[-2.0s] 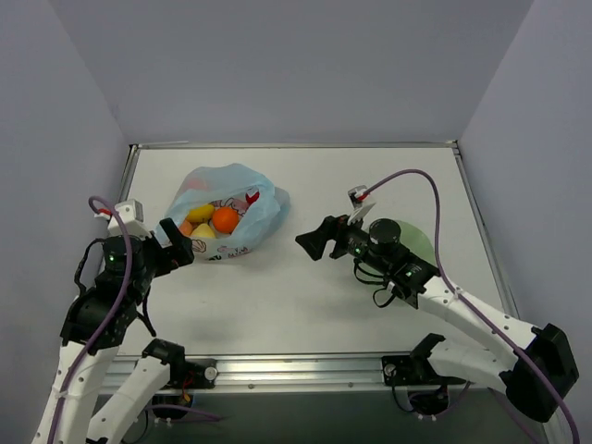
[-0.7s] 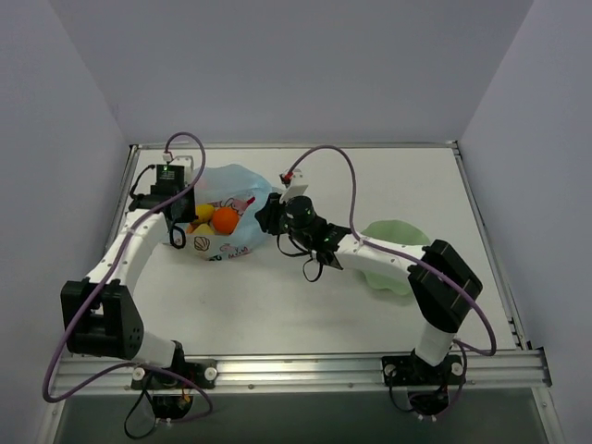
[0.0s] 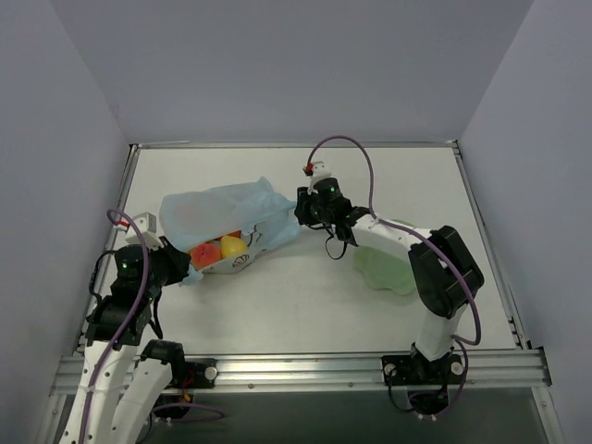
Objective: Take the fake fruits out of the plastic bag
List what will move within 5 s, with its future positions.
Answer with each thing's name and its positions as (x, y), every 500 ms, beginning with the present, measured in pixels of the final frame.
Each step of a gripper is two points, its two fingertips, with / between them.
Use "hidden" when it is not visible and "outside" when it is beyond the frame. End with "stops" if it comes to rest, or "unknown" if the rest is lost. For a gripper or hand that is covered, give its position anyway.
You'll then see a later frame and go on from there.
yellow pear: (233, 247) (234, 248) (234, 249) (234, 249) (235, 251) (241, 235) (328, 225) (394, 234) (379, 254) stops
robot's left gripper: (190, 256)/(190, 256) (190, 247)/(190, 247) (184, 235)/(184, 235) (191, 242)/(191, 242) (195, 256)/(195, 256) (196, 259)/(196, 259) (194, 256)/(194, 256) (195, 257)/(195, 257) (198, 258)/(198, 258) (195, 258)/(196, 258) (193, 258)/(193, 257)
robot's right gripper: (296, 211)/(301, 210) (286, 207)/(302, 202) (243, 249)/(245, 248) (218, 242)/(238, 230) (226, 254)/(244, 244) (235, 248)/(254, 237) (305, 239)/(327, 234) (384, 236)/(405, 247) (369, 231)/(381, 234) (236, 249)/(244, 245) (199, 261)/(223, 248)

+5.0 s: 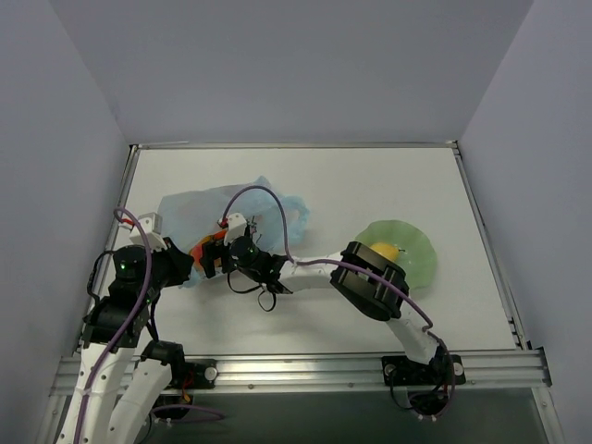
pink peach: (206, 256) (205, 255) (219, 247) (329, 226) (412, 229) (406, 238) (402, 252) stops
orange: (225, 228) (225, 228) (225, 228) (225, 228) (225, 228) (225, 228) (225, 228) (225, 228) (225, 229) (226, 230) (241, 236)
robot's right gripper: (199, 260)/(224, 247) (195, 259)/(213, 250) (206, 256)/(226, 244) (322, 222)/(346, 222) (406, 217)/(426, 230) (396, 222)/(415, 235) (380, 212)/(402, 222) (244, 241)/(250, 238) (216, 234)/(242, 227) (216, 224)/(234, 220) (220, 241)/(239, 234)

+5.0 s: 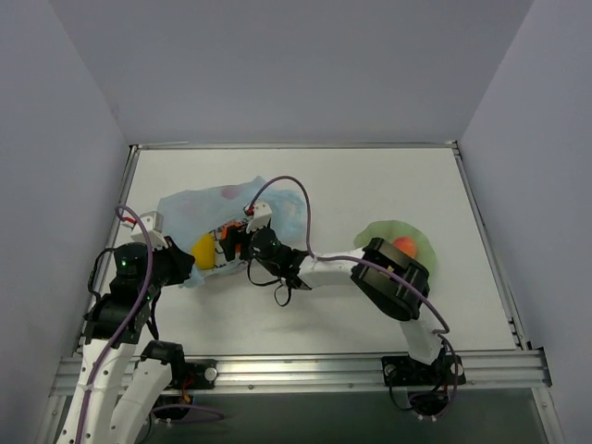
orange: (235, 237) (312, 230) (382, 232) (387, 232) (383, 237) stops
yellow mango: (204, 251) (204, 251) (204, 251) (204, 251) (204, 251) (204, 251) (204, 251) (202, 252) (214, 246) (273, 240) (381, 240)
robot's right gripper: (221, 241)/(240, 234) (279, 237)/(301, 231) (385, 225)/(406, 234) (374, 222)/(395, 229) (382, 218)/(408, 227) (284, 229)/(289, 228) (198, 248)/(218, 238) (182, 252)/(206, 239) (203, 253)/(218, 245) (245, 248)/(263, 239) (379, 235)/(396, 243)

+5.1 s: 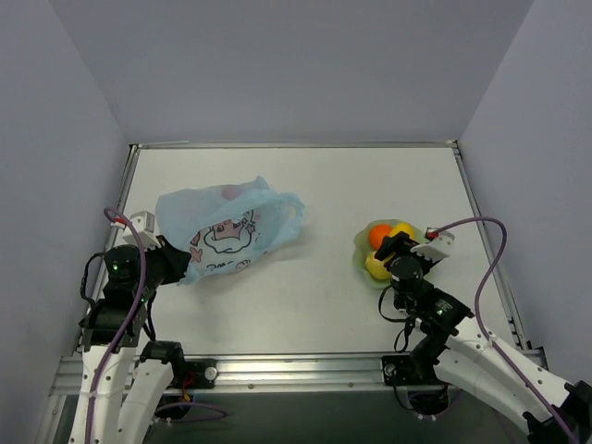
light blue plastic bag: (228, 229) (228, 229) (228, 229) (228, 229) (228, 225) (225, 223) (229, 233) (234, 241) stops
yellow mango: (403, 240) (407, 268) stops
red apple: hidden hidden hidden hidden (191, 226) (191, 228) hidden (213, 247) (223, 255) (225, 257) (231, 247)
small red fruit: (230, 194) (230, 194) (230, 194) (230, 194) (230, 192) (226, 191) (234, 198) (240, 205) stops
robot's left gripper: (190, 254)/(190, 254) (191, 254)/(191, 254) (191, 254)/(191, 254) (190, 254)/(190, 254) (191, 239)/(191, 239) (198, 239)/(198, 239) (197, 251)/(197, 251) (196, 263)/(196, 263) (198, 249)/(198, 249) (198, 264)/(198, 264) (198, 265)/(198, 265)
robot's right gripper: (385, 238)/(403, 247) (397, 246)/(420, 262) (373, 235)/(395, 244) (249, 251)/(251, 250) (227, 218)/(248, 210) (221, 216)/(238, 210) (255, 250)/(257, 249) (238, 233)/(255, 225) (212, 252)/(235, 238) (212, 257)/(237, 244) (221, 252)/(240, 241)

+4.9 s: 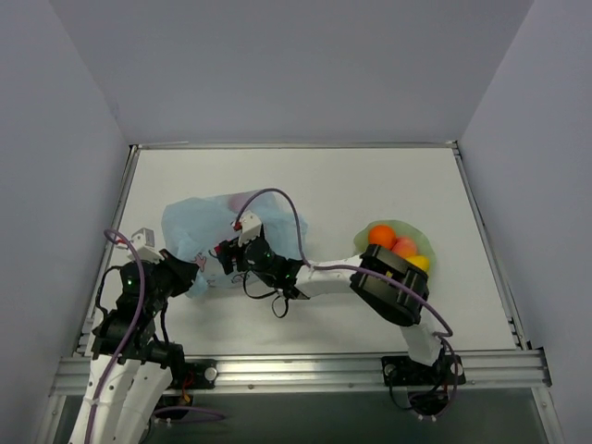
light blue plastic bag: (233, 241) (234, 240) (237, 239) (237, 239) (237, 239) (237, 239) (237, 239) (236, 238) (236, 237) (233, 227) (233, 232)
red apple: (228, 253) (288, 235) (381, 232) (390, 239) (396, 246) stops
small red fruit: (239, 203) (239, 203) (239, 203) (239, 203) (239, 203) (239, 203) (239, 203) (239, 203) (241, 201) (237, 189) (231, 196)
robot's left gripper: (198, 265)/(198, 265) (193, 245)/(193, 245) (201, 253)/(201, 253) (201, 253)/(201, 253) (200, 253)/(200, 253) (200, 253)/(200, 253) (200, 253)/(200, 253) (205, 244)/(205, 244) (208, 257)/(208, 257) (209, 248)/(209, 248) (196, 257)/(196, 257)
robot's right gripper: (219, 253)/(237, 242) (269, 255)/(289, 245) (373, 232)/(394, 239) (373, 239)/(395, 247) (381, 249)/(401, 259) (379, 248)/(406, 263) (377, 234)/(397, 242) (260, 258)/(265, 256) (233, 230)/(254, 223) (230, 212)/(255, 205) (233, 212)/(262, 198)

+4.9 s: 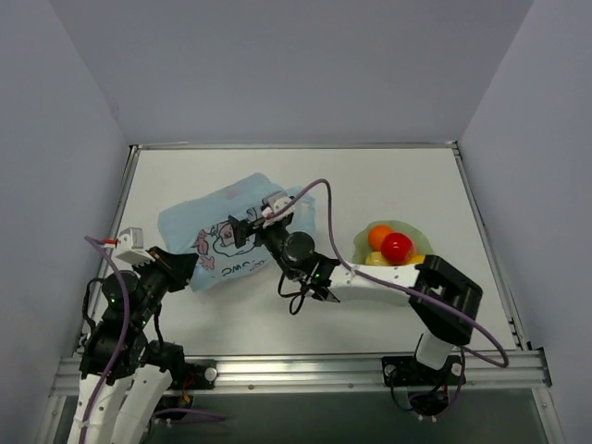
light blue plastic bag: (234, 231) (230, 236) (230, 240) (231, 241) (230, 238) (232, 239) (237, 241) (239, 241) (239, 241) (241, 241) (242, 235)
small red fruit: (231, 195) (231, 201) (230, 202) (230, 202) (230, 202) (236, 202) (240, 202) (240, 203) (240, 203) (243, 205) (253, 249)
robot's left gripper: (198, 254)/(198, 254) (191, 263)/(214, 256) (168, 199)/(197, 199) (188, 196)/(207, 188) (193, 212)/(204, 202) (204, 204)/(204, 204) (198, 183)/(198, 183) (196, 179)/(209, 175) (219, 194)/(229, 189) (229, 205)/(229, 205) (224, 170)/(224, 170)
robot's right gripper: (231, 214)/(259, 199) (255, 251)/(276, 241) (264, 243)/(285, 233) (261, 261)/(281, 250) (256, 270)/(277, 257) (255, 271)/(276, 258) (255, 270)/(276, 257) (252, 271)/(273, 256) (249, 275)/(271, 260) (248, 275)/(271, 259) (261, 263)/(277, 255)

